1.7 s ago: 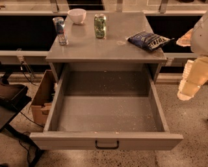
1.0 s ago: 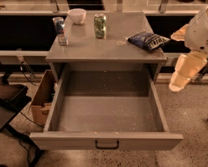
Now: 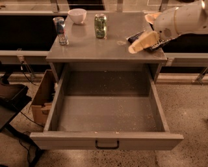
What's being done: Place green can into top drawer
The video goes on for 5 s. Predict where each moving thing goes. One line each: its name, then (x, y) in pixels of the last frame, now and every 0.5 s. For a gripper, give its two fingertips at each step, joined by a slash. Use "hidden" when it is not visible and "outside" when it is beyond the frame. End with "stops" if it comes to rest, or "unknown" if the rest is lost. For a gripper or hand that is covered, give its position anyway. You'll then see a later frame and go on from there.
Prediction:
green can: (100, 26) (100, 26) (100, 26) (100, 26) (100, 26) (100, 26) (100, 26) (100, 26) (100, 26) (101, 21) (102, 15)
white robot gripper with yellow fingers: (131, 50)/(146, 17) (122, 42)/(141, 12) (113, 37)/(136, 12) (104, 30)/(130, 14) (98, 23)/(124, 13) (92, 24)/(115, 13) (90, 26)/(108, 17) (91, 28)/(104, 20) (93, 26)/(100, 21) (94, 21)/(102, 16) (95, 16)/(104, 11)

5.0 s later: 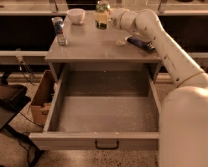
green can: (102, 15) (105, 35) (109, 54) (101, 79) (95, 96) (95, 95) (96, 95) (96, 97) (98, 101) (98, 101) (99, 101)
white robot gripper with yellow fingers: (95, 16)/(104, 11) (97, 36)/(106, 29) (100, 56)/(109, 48) (93, 81)/(101, 73) (86, 98)/(95, 90) (87, 98)/(95, 89) (87, 98)/(95, 89) (86, 100)/(98, 88) (84, 106)/(105, 85) (86, 96)/(107, 75) (88, 87)/(109, 66)

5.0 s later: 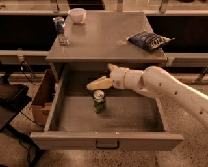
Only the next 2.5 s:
white robot gripper with yellow fingers: (88, 87)/(109, 66) (90, 85)/(109, 64) (90, 84)/(110, 63) (93, 77)/(101, 67) (99, 75)/(102, 71) (105, 76)/(106, 73)

